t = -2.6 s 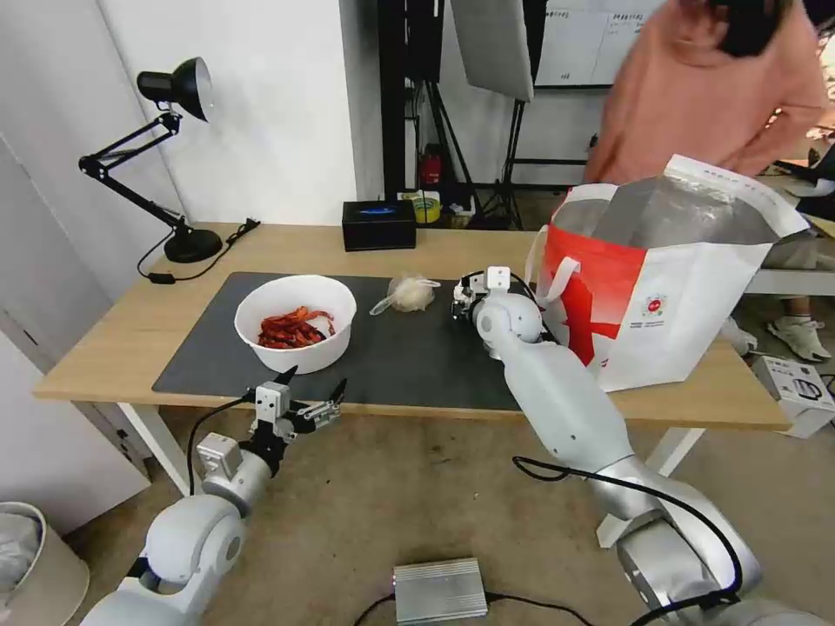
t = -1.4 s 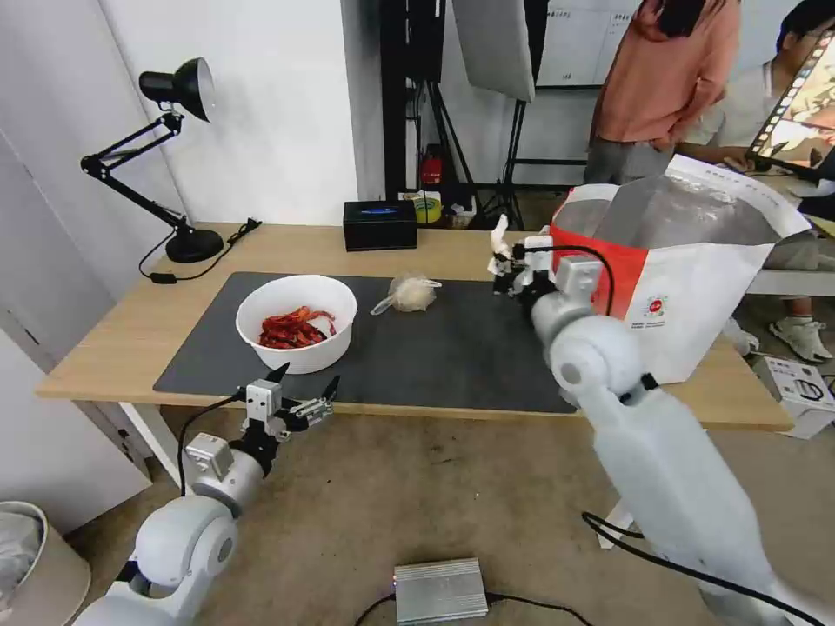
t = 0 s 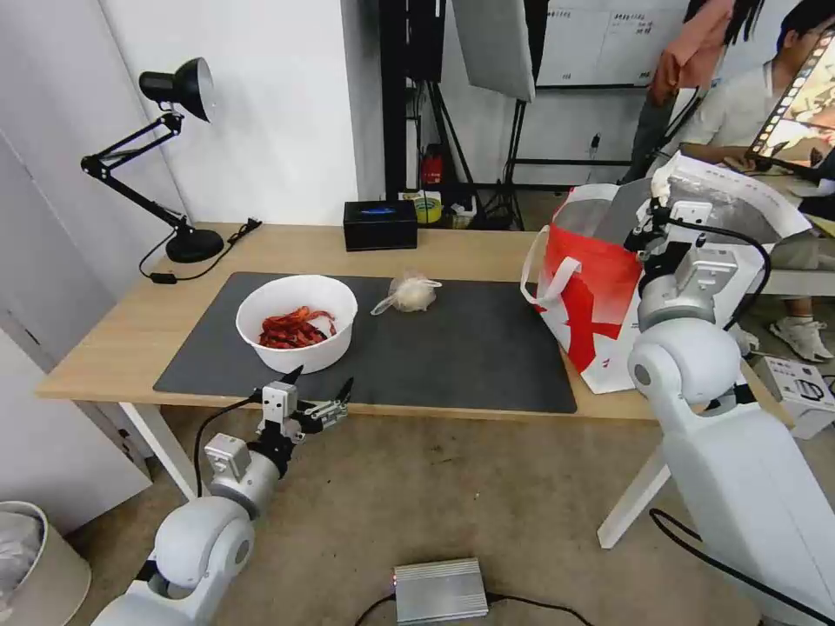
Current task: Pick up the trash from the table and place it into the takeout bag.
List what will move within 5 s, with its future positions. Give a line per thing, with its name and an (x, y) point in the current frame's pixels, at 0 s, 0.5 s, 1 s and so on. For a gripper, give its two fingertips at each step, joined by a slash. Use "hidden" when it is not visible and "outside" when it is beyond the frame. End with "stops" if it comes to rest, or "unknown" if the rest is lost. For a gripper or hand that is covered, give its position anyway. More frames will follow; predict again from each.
robot's left gripper: (300, 369)/(353, 380) (298, 367)/(350, 378) (296, 365)/(348, 376) (296, 366)/(348, 377) (297, 367)/(349, 377) (268, 364)/(322, 372) (260, 365)/(314, 373) (257, 368)/(311, 377) (252, 375)/(306, 384) stops
robot's right gripper: (658, 195)/(658, 195) (657, 199)/(647, 197) (677, 206)/(630, 198) (695, 196)/(624, 186) (587, 202)/(529, 216) (539, 314)/(486, 333) (540, 378)/(488, 396) (547, 395)/(494, 410) (546, 388)/(493, 403) (548, 388)/(495, 401) (548, 381)/(495, 391)

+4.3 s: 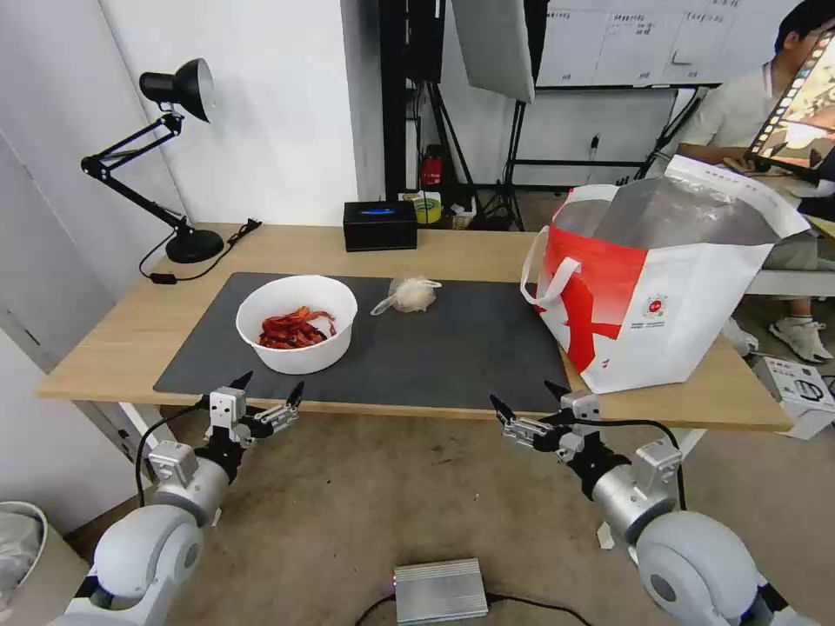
crumpled translucent plastic wad: (410, 293) (410, 293) (410, 293) (410, 293) (410, 293) (410, 293) (410, 293) (410, 293) (410, 293) (421, 291) (435, 294)
robot's left gripper: (249, 375)/(303, 384) (246, 376)/(300, 385) (266, 371)/(318, 383) (266, 372)/(318, 383) (264, 374)/(316, 384) (266, 374)/(318, 384) (267, 373)/(319, 384) (271, 374)/(323, 384) stops
robot's right gripper: (545, 386)/(492, 400) (549, 392)/(496, 402) (544, 344)/(493, 352) (506, 291)/(461, 297) (467, 268)/(426, 272) (447, 262)/(407, 265) (441, 278)/(402, 284) (435, 281)/(398, 290) (427, 288)/(403, 294) (426, 289)/(421, 290) (439, 290)/(439, 290)

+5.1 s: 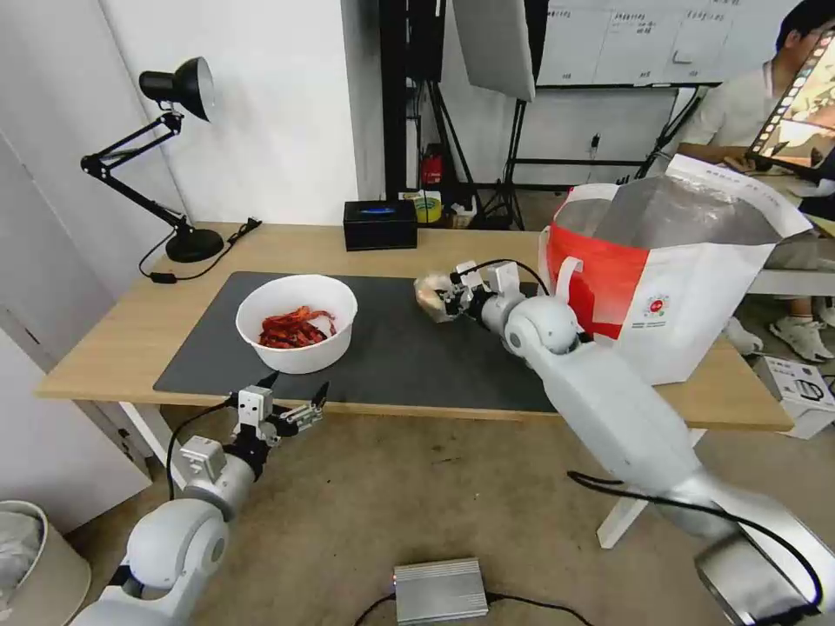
crumpled translucent plastic wad: (437, 296) (455, 300) (498, 287) (573, 209) (635, 181) (654, 201) (655, 212) (638, 229) hidden hidden hidden
robot's right gripper: (439, 292)/(439, 292) (464, 293)/(464, 293) (505, 272)/(504, 272) (581, 199)/(580, 199) (645, 176)/(644, 176) (657, 199)/(656, 199) (674, 199)/(647, 198) (708, 204)/(641, 202) (714, 209)/(642, 206) (720, 207)/(648, 203) (625, 170)/(571, 180)

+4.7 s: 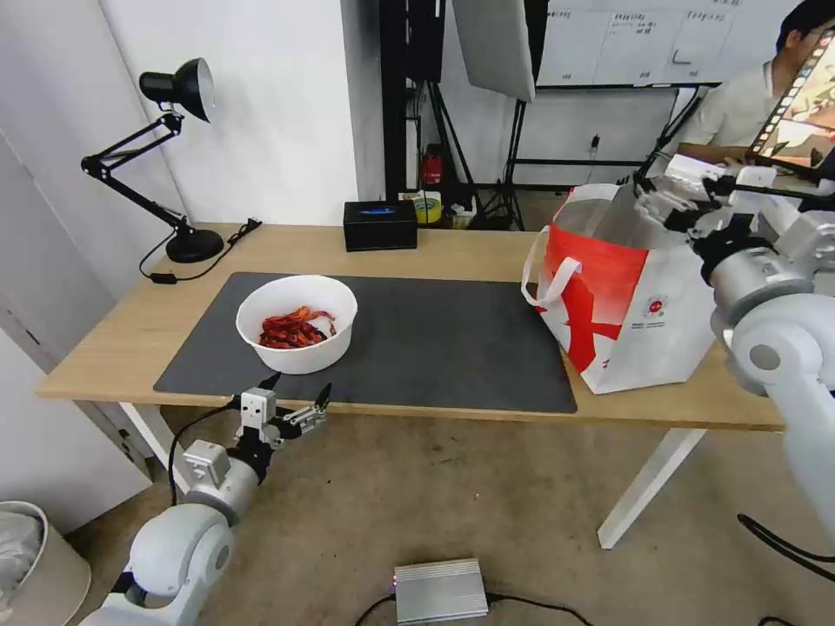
robot's left gripper: (278, 375)/(331, 385) (262, 376)/(316, 385) (245, 372)/(300, 380) (246, 375)/(300, 384) (245, 375)/(298, 383) (239, 369)/(294, 377) (188, 286)/(243, 283) (212, 308)/(261, 305) (210, 313)/(260, 312) (216, 319)/(264, 316) (229, 318)/(256, 317)
robot's right gripper: (700, 176)/(632, 172) (571, 213)/(523, 231) (547, 327)/(498, 345) (552, 378)/(501, 389) (566, 394)/(511, 403) stops

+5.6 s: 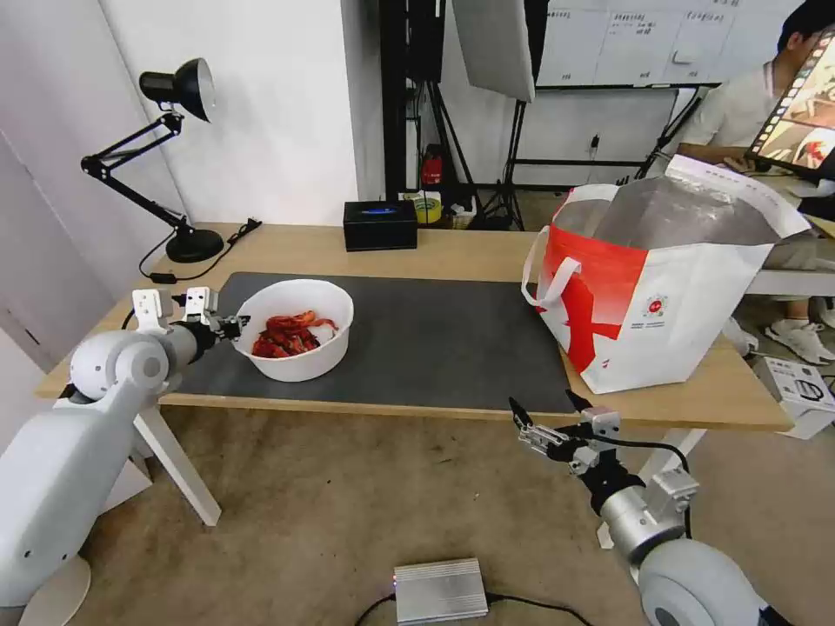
white bowl of crayfish shells: (292, 330) (311, 320) (330, 309) (364, 285) (409, 244) (455, 212) (500, 190) (547, 168) (585, 161) (623, 154) (633, 170)
robot's left gripper: (248, 316)/(248, 316) (255, 309)/(256, 309) (278, 291)/(278, 291) (319, 251)/(319, 250) (360, 208)/(360, 207) (405, 171)/(405, 171) (439, 153)/(440, 153) (485, 131)/(485, 131) (540, 122)/(541, 122) (559, 124)/(559, 124) (559, 150)/(559, 150)

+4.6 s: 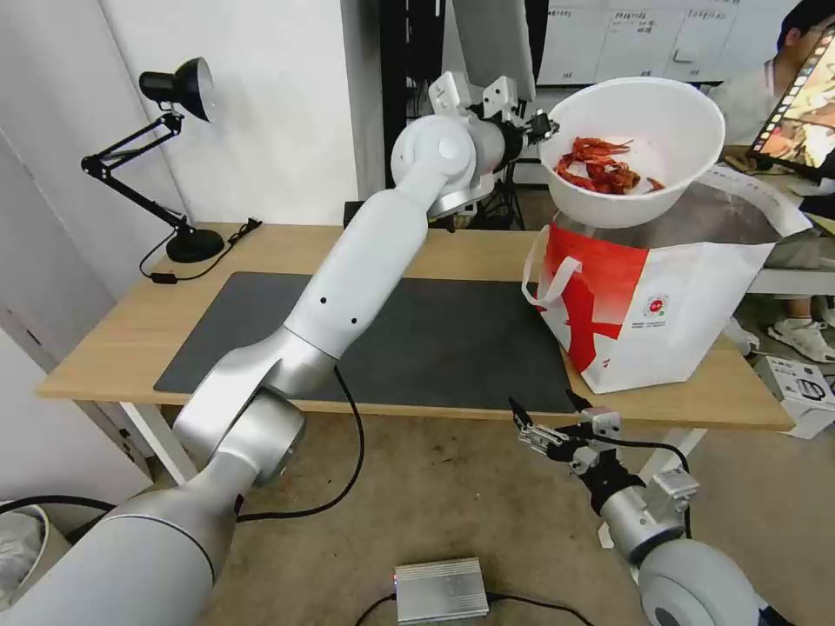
white bowl of crayfish shells: (630, 153) (633, 174) (636, 195) hidden hidden hidden hidden hidden hidden hidden hidden
robot's left gripper: (556, 130)/(557, 130) (560, 152)/(560, 152) (568, 166)/(568, 166) (557, 162)/(590, 151) (523, 170)/(581, 153) (460, 209)/(509, 202) (342, 223)/(390, 239) (259, 272)/(311, 287) (245, 316)/(297, 326) (211, 351)/(267, 355) (209, 375)/(265, 377)

